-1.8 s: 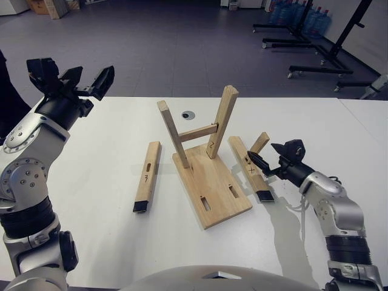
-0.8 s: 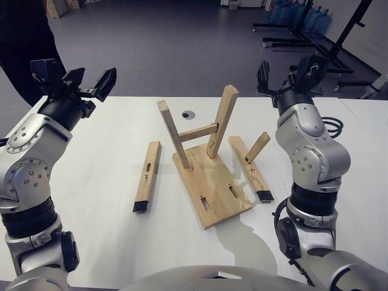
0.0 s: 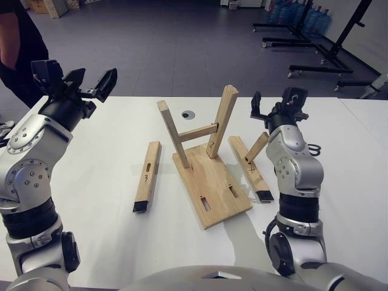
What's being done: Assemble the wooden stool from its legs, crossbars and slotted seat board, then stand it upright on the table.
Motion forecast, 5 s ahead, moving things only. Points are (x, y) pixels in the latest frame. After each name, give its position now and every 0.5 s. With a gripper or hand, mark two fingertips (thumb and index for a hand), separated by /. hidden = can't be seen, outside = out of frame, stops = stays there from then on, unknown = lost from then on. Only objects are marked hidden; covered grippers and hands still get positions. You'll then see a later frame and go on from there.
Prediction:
wooden leg marked 4 with crossbar: (250, 162) (250, 163) (249, 163) (249, 163) (249, 163) (253, 159) (278, 113) (276, 85) (227, 107) (212, 113) (206, 117)
left gripper: (84, 69)/(116, 69) (84, 76)/(115, 76) (104, 115)/(131, 120) (121, 137)/(145, 147) (121, 135)/(146, 143) (118, 132)/(142, 138) (142, 116)/(156, 121) (169, 104)/(176, 108) (190, 95)/(196, 96) (196, 85)/(202, 84) (198, 84)/(204, 83)
right gripper: (257, 91)/(285, 94) (297, 50)/(330, 57) (276, 118)/(304, 117) (244, 176)/(267, 170) (243, 178)/(259, 172) (250, 174)/(264, 169) (269, 145)/(283, 138) (268, 132)/(279, 121) (225, 149)/(234, 137) (210, 154)/(219, 142) (205, 157)/(213, 144)
bystander's hand: (15, 65)/(10, 70) outside outside outside outside outside outside outside (13, 38)/(18, 41) (11, 58)/(18, 61) outside

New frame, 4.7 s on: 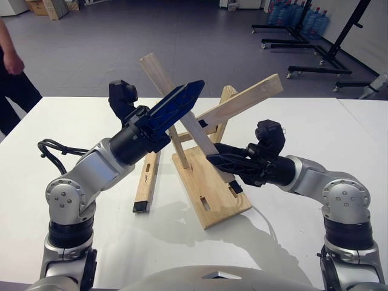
wooden leg marked 4 with crossbar: (207, 116) (205, 117) (203, 118) (200, 123) (200, 141) (202, 154) (204, 160) (209, 165) (208, 165) (206, 165) (206, 168)
left gripper: (198, 83)/(204, 81) (199, 85)/(205, 84) (197, 90)/(203, 89) (195, 97)/(201, 96) (198, 119)/(207, 124) (202, 137)/(213, 147) (205, 143)/(215, 153) (210, 148)/(221, 160) (209, 149)/(220, 161) (209, 150)/(219, 163) (209, 155)/(218, 170)
right gripper: (206, 157)/(214, 144) (204, 158)/(212, 145) (203, 159)/(211, 146) (213, 161)/(210, 146) (231, 173)/(228, 157) (241, 181)/(243, 167) (239, 182)/(242, 167) (240, 181)/(243, 167) (239, 182)/(242, 167) (238, 182)/(241, 167) (242, 185)/(245, 169)

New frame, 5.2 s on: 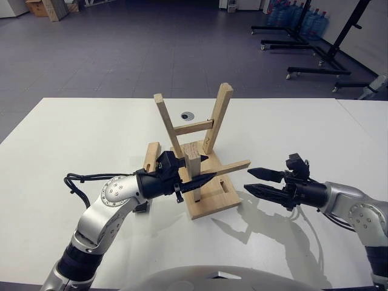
wooden stool seat with two joined legs: (201, 156) (205, 156) (210, 155) (211, 156) (210, 157) stops
wooden leg marked 4 with crossbar: (206, 169) (208, 175) (210, 180) (209, 179) (208, 177) (209, 180) (204, 182) stops
slotted wooden leg marked 3: (147, 176) (147, 176) (147, 176) (147, 176) (147, 176) (147, 176) (147, 176) (147, 176) (147, 176) (147, 176) (126, 146)
left gripper: (209, 157)/(217, 173) (211, 163)/(218, 181) (213, 169)/(219, 188) (212, 168)/(217, 187) (207, 172)/(212, 190) (192, 182)/(202, 204) (167, 183)/(176, 212) (149, 179)/(164, 196) (133, 173)/(156, 174) (139, 177)/(155, 178) (119, 152)/(134, 151)
right gripper: (244, 186)/(247, 170) (248, 187)/(252, 172) (251, 188)/(257, 174) (251, 189)/(258, 175) (248, 189)/(255, 176) (246, 190)/(255, 177) (246, 192)/(254, 180) (245, 193)/(253, 181) (244, 193)/(253, 181) (242, 191)/(252, 180) (244, 188)/(253, 177)
bystander's hand: outside outside outside outside outside (12, 109)/(20, 110) (15, 90)/(21, 91) outside outside outside outside

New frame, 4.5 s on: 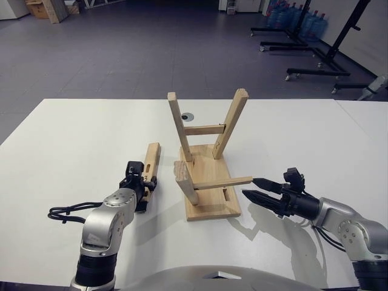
slotted wooden leg marked 3: (147, 176) (126, 146) (131, 101) (175, 33) (232, 62) (235, 71) (238, 73) (242, 73) (262, 75) (282, 76) (296, 77)
left gripper: (139, 177)/(155, 178) (119, 152)/(134, 151) (127, 106)/(140, 105) (178, 28)/(186, 28) (204, 87)/(224, 98) (206, 97)/(225, 109) (208, 99)/(227, 112) (207, 104)/(225, 119) (195, 134)/(215, 153) (184, 163)/(204, 188) (177, 187)/(200, 215)
right gripper: (242, 191)/(252, 180) (244, 188)/(253, 177) (261, 144)/(257, 138) (301, 38)/(266, 43) (258, 30)/(228, 43) (253, 23)/(223, 39) (237, 28)/(219, 38) (239, 30)/(225, 37) (256, 37)/(246, 42) (274, 44)/(267, 47) (285, 49)/(280, 51)

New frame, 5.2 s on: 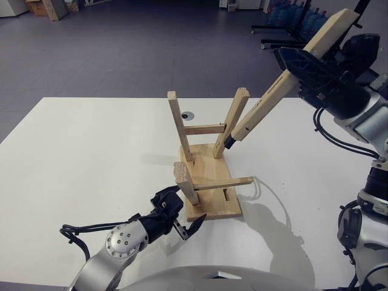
wooden stool seat with two joined legs: (210, 159) (209, 158) (208, 152) (207, 146) stops
wooden leg marked 4 with crossbar: (203, 182) (199, 178) (188, 166) (177, 153) (176, 152) stops
slotted wooden leg marked 3: (292, 77) (286, 82) (290, 102) (294, 122) (285, 148) (270, 149) (254, 158) (253, 158) (248, 161) stops
left gripper: (181, 187)/(206, 214) (171, 183)/(193, 210) (133, 155)/(158, 173) (95, 127)/(124, 136) (92, 133)/(121, 141) (95, 137)/(122, 144) (97, 138)/(124, 145) (99, 137)/(126, 145) (100, 138)/(127, 146) (101, 138)/(128, 146) (103, 140)/(129, 148)
right gripper: (281, 48)/(275, 50) (272, 55)/(268, 57) (275, 80)/(275, 78) (278, 106)/(283, 99) (272, 132)/(276, 126) (252, 137)/(259, 127) (236, 150)/(242, 138) (235, 149)/(241, 136) (231, 152)/(237, 140) stops

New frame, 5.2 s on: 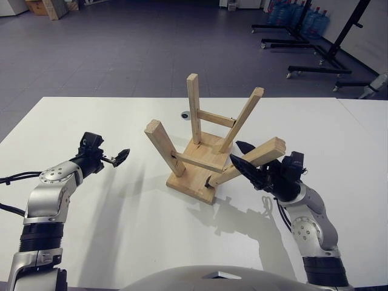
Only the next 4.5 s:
wooden stool seat with two joined legs: (207, 147) (207, 147) (206, 147) (204, 147) (202, 146) (200, 145) (198, 144) (198, 144) (196, 142) (195, 141)
wooden leg marked 4 with crossbar: (174, 152) (174, 152) (172, 151) (170, 150) (168, 149) (165, 147) (164, 146) (163, 144) (161, 142) (160, 140)
slotted wooden leg marked 3: (247, 162) (247, 163) (241, 164) (236, 166) (230, 166) (225, 163) (219, 161) (214, 161) (211, 159) (209, 157)
left gripper: (104, 141)/(130, 149) (105, 142)/(131, 150) (106, 141)/(132, 150) (108, 141)/(134, 150) (109, 140)/(135, 149) (109, 139)/(135, 149) (110, 139)/(136, 149) (116, 116)/(143, 124) (132, 59)/(159, 61) (161, 81)/(176, 81)
right gripper: (230, 155)/(236, 142) (229, 156)/(235, 143) (221, 160)/(228, 146) (214, 163)/(221, 148) (207, 165)/(214, 149) (202, 162)/(210, 147) (198, 159)/(205, 145) (193, 159)/(201, 145) (190, 157)/(199, 143) (188, 154)/(197, 141)

